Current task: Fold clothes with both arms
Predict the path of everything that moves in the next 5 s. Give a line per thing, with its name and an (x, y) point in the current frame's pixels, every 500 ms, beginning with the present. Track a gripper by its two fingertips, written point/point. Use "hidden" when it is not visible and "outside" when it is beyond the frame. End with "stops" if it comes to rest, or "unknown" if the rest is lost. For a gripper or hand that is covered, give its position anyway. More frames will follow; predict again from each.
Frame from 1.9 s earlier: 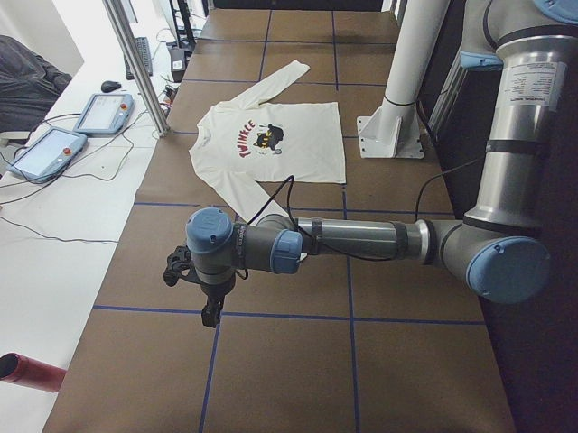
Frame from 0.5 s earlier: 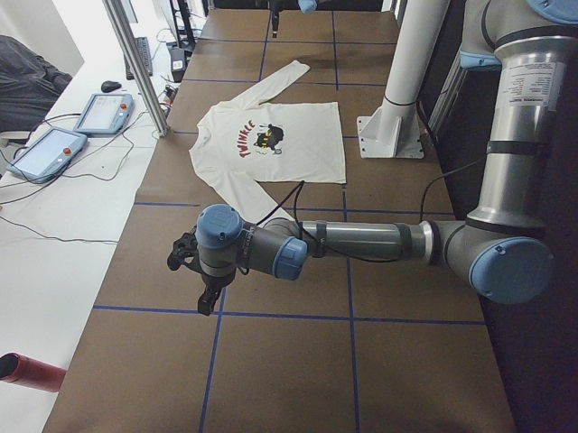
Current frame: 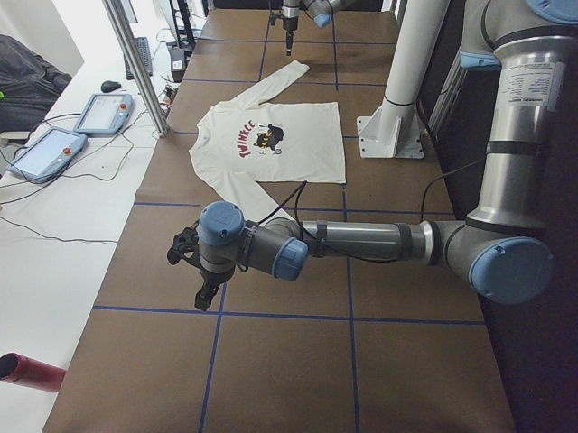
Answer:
robot's right gripper: (289, 56)/(289, 50) (296, 61)/(297, 54) (301, 67)/(300, 59) (302, 69)/(301, 61) (302, 67)/(302, 65) (300, 67)/(300, 66) (291, 66)/(290, 66) (255, 73)/(255, 73) (214, 87)/(214, 87) (212, 123)/(212, 123) (220, 138)/(220, 138)

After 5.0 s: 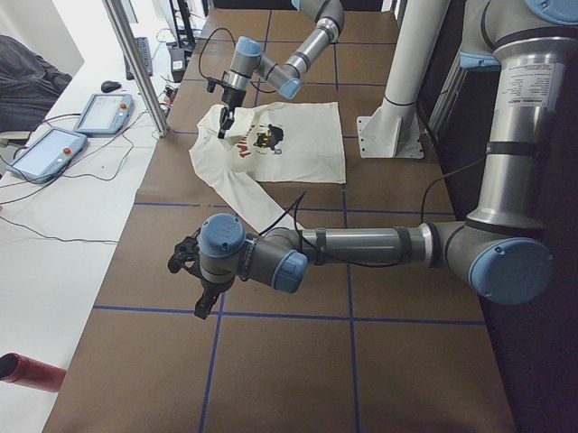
robot's left gripper: (207, 312)/(224, 282) (206, 318)/(224, 289) (202, 313)/(219, 283) (215, 284)/(223, 256) (264, 254)/(261, 229) (306, 241)/(296, 220) (310, 250)/(300, 231) (308, 256)/(298, 237) (309, 258)/(299, 239) (306, 256)/(299, 242) (304, 254)/(300, 245)
robot's right gripper: (220, 139)/(220, 139) (225, 143)/(225, 143) (234, 151)/(231, 146) (234, 132)/(234, 121) (234, 85)/(235, 74) (244, 56)/(243, 46) stops

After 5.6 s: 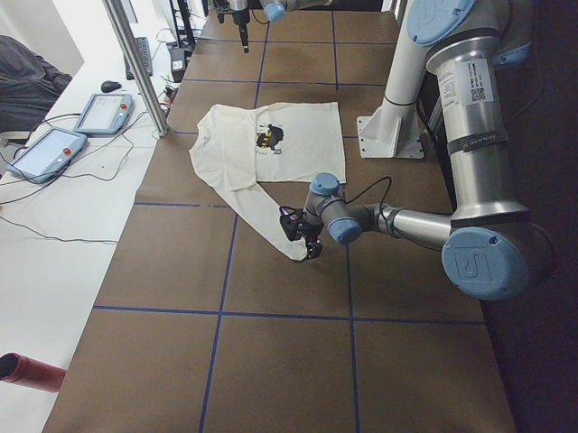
cream long-sleeve shirt: (264, 158) (264, 158) (264, 158) (264, 158) (263, 157) (262, 151) (262, 145) stops
robot's left gripper: (307, 258)/(299, 241) (308, 260)/(299, 243) (306, 255)/(301, 247) (303, 247)/(302, 246) (293, 220)/(293, 220) (257, 169)/(257, 168) (238, 97)/(238, 96) (239, 94)/(239, 93) (246, 92)/(245, 90) (250, 105)/(249, 90) (260, 124)/(259, 106)
robot's right gripper: (247, 53)/(246, 44) (247, 53)/(246, 44) (247, 52)/(246, 43) (247, 52)/(246, 43) (255, 48)/(254, 39) (268, 44)/(267, 35) (272, 44)/(271, 36) (272, 45)/(271, 37) (270, 47)/(270, 38) (269, 49)/(268, 40) (271, 63)/(272, 55)

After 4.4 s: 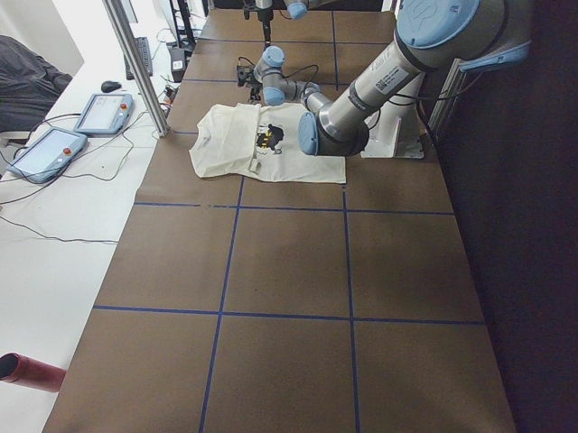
robot's left gripper: (249, 101)/(248, 89) (255, 116)/(254, 98) (274, 141)/(276, 123) (288, 151)/(291, 133) (289, 148)/(292, 130) (290, 144)/(293, 125) (290, 144)/(294, 125) (292, 146)/(295, 127) (327, 157)/(322, 140) (341, 178)/(335, 163) (345, 186)/(339, 172)
robot's right gripper: (269, 48)/(268, 39) (269, 58)/(269, 50) (282, 76)/(284, 69) (318, 101)/(319, 92) (330, 109)/(331, 99) (333, 109)/(334, 101) (334, 106)/(334, 105) (334, 104)/(334, 103) (333, 98)/(333, 98) stops

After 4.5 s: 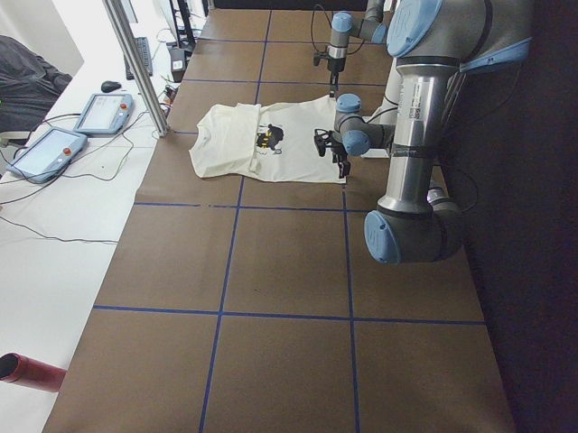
cream long-sleeve shirt: (265, 142) (265, 142) (265, 142) (265, 142) (267, 139) (270, 136) (284, 133) (292, 132) (284, 136) (277, 138) (274, 138)
robot's left gripper: (341, 178)/(335, 163) (345, 186)/(339, 172) (345, 188)/(340, 176) (344, 186)/(341, 177) (342, 180)/(342, 179) (345, 163)/(345, 163) (366, 148)/(366, 147) (377, 139)/(377, 138) (346, 138)/(345, 137) (301, 155)/(301, 154) (280, 158)/(280, 158)
robot's right gripper: (332, 98)/(332, 97) (331, 97)/(331, 97) (330, 97)/(331, 97) (330, 97)/(330, 96) (330, 96)/(330, 96) (333, 91)/(333, 91) (349, 78)/(349, 78) (356, 72)/(356, 72) (322, 77)/(323, 76) (285, 79)/(285, 79) (269, 78)/(270, 78)

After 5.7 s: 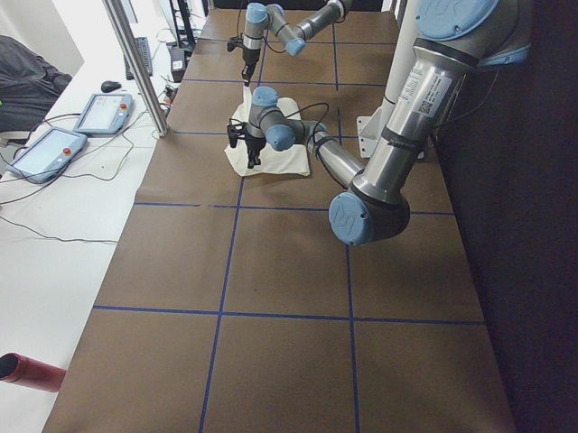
cream long-sleeve shirt: (269, 138) (269, 138) (268, 139) (268, 139) (268, 139) (269, 138) (273, 135) (276, 133) (284, 128) (301, 119) (311, 115)
robot's left gripper: (250, 168)/(250, 168) (245, 166)/(245, 165) (244, 168)/(243, 164) (243, 169)/(238, 152) (245, 163)/(240, 145) (245, 160)/(241, 142) (246, 161)/(242, 142) (247, 161)/(242, 143) (247, 160)/(243, 142) (253, 155)/(249, 137) (280, 153)/(276, 135)
robot's right gripper: (247, 86)/(247, 86) (244, 88)/(244, 87) (244, 89)/(245, 87) (249, 91)/(254, 83) (279, 100)/(283, 91) (288, 104)/(291, 95) (290, 103)/(291, 101) (295, 99)/(295, 99) (323, 92)/(323, 92) (357, 90)/(357, 90) (347, 89)/(347, 84)

